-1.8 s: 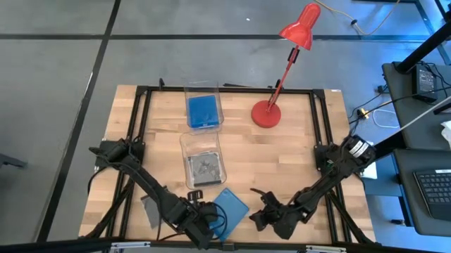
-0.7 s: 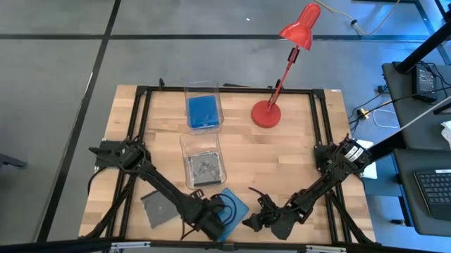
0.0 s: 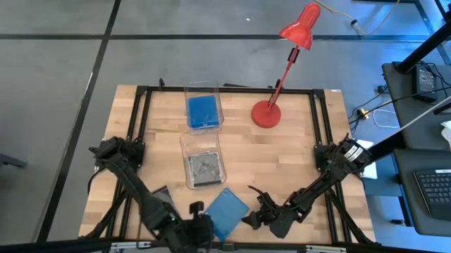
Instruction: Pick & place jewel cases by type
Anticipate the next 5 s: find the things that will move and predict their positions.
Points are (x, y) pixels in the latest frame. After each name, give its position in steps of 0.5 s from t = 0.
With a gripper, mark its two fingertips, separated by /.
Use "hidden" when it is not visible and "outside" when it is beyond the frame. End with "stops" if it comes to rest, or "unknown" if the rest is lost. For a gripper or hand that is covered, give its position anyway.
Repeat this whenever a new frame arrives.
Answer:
blue jewel case: (225, 214) (225, 214) (224, 214) (223, 214) (223, 215) (222, 216) (221, 218) (218, 219) (214, 220) (214, 220) (220, 217)
robot's left gripper: (215, 233)/(215, 236) (199, 201)/(200, 202) (194, 216)/(194, 216) (202, 217)/(202, 217) (206, 215)/(206, 215) (212, 219)/(212, 219) (215, 220)/(215, 220) (201, 224)/(201, 224) (191, 222)/(191, 223) (200, 225)/(200, 225) (210, 220)/(210, 220)
robot's right gripper: (242, 220)/(250, 217) (241, 219)/(249, 215) (239, 215)/(247, 212) (238, 215)/(247, 213) (238, 215)/(246, 214) (240, 214)/(249, 212) (233, 213)/(241, 212) stops

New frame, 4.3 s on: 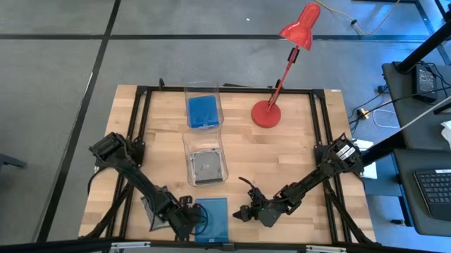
blue jewel case: (211, 221) (218, 218) (224, 215) (230, 212) (230, 213) (230, 214) (230, 215) (231, 215) (238, 211) (245, 201) (243, 156)
robot's left gripper: (194, 225)/(194, 226) (207, 221)/(207, 221) (214, 220)/(214, 220) (215, 221)/(215, 222) (217, 224)/(217, 224) (214, 227)/(214, 231) (214, 231)/(213, 236) (215, 229)/(213, 235) (214, 230)/(212, 236) (213, 230)/(212, 235) (208, 235)/(205, 240)
robot's right gripper: (234, 214)/(242, 212) (233, 212)/(242, 210) (229, 212)/(237, 209) (231, 215)/(235, 212) (232, 216)/(235, 214) (234, 218)/(235, 217) (233, 221)/(233, 221) (233, 220)/(233, 220) (241, 218)/(241, 217) (251, 206)/(251, 206) (246, 162)/(246, 162)

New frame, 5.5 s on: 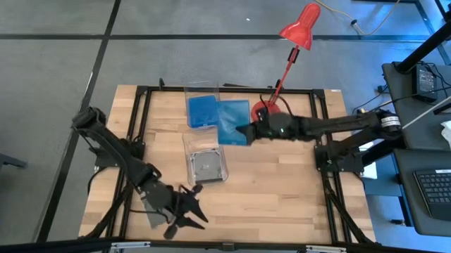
blue jewel case: (233, 122) (219, 105) (205, 101) (201, 104) (201, 105) (203, 107) (204, 107) (204, 111) stops
robot's left gripper: (208, 224)/(205, 230) (208, 206)/(205, 213) (206, 194)/(203, 201) (201, 190)/(199, 197) (201, 190)/(199, 196) (201, 188)/(199, 194) (198, 183)/(197, 189) (182, 181)/(182, 185) (156, 194)/(159, 197) (145, 185)/(148, 187) (147, 192)/(151, 194)
robot's right gripper: (236, 129)/(236, 129) (223, 109)/(223, 109) (206, 105)/(206, 105) (204, 108)/(204, 108) (203, 110)/(204, 109) (202, 109)/(206, 108) (206, 107)/(210, 106) (215, 106)/(219, 104) (219, 134)/(222, 130) (214, 166)/(216, 160) (217, 181)/(218, 174)

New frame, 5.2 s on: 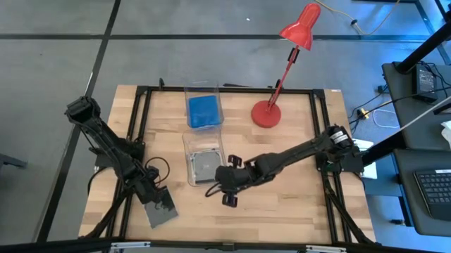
gray jewel case: (159, 207) (161, 213) (169, 217) (178, 221) stops
robot's left gripper: (148, 195)/(151, 197) (146, 204)/(150, 206) (155, 203)/(158, 204) (158, 200)/(162, 201) (161, 198)/(164, 200) (145, 211)/(147, 214) (161, 237)/(159, 242) (173, 247)/outside (182, 233)/(174, 248) (178, 227)/(173, 245) (151, 225)/(155, 239)
robot's right gripper: (219, 187)/(220, 180) (216, 216)/(217, 209) (216, 230)/(218, 224) (204, 242)/(205, 237) (195, 224)/(196, 218) (198, 241)/(198, 234) (198, 239)/(198, 232) (196, 235)/(197, 228) stops

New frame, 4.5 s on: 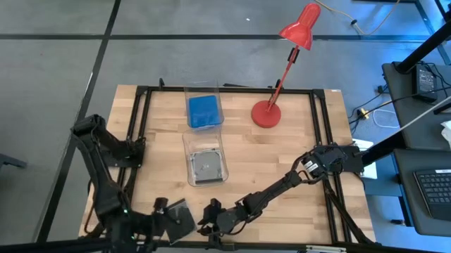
gray jewel case: (178, 221) (178, 221) (178, 221) (178, 221) (181, 220) (186, 219) (193, 215) (199, 209) stops
robot's left gripper: (178, 227)/(173, 245) (151, 225)/(155, 239) (157, 220)/(162, 233) (161, 220)/(165, 232) (165, 219)/(171, 231) (170, 218)/(177, 229) (174, 217)/(182, 226) (183, 213)/(192, 222) (176, 216)/(183, 227) (182, 201)/(187, 214) (185, 196)/(189, 205)
robot's right gripper: (197, 232)/(198, 226) (197, 232)/(198, 226) (196, 229)/(197, 223) (199, 229)/(201, 224) (219, 208)/(222, 203) (224, 206)/(227, 200) (236, 200)/(238, 194) (241, 196)/(243, 191) (239, 200)/(242, 195) (221, 216)/(225, 212) (221, 217)/(225, 213)

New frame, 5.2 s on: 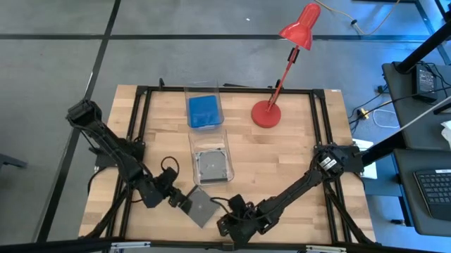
gray jewel case: (199, 207) (198, 207) (199, 207) (199, 207) (202, 210) (203, 216) (205, 218) (206, 219) (205, 214) stops
robot's left gripper: (182, 194)/(188, 199) (180, 194)/(187, 199) (179, 195)/(187, 200) (183, 200)/(191, 205) (188, 206)/(195, 211) (187, 216)/(192, 222) (189, 223)/(193, 227) (191, 222)/(195, 227) (187, 211)/(193, 216) (189, 210)/(196, 212) (188, 210)/(195, 212)

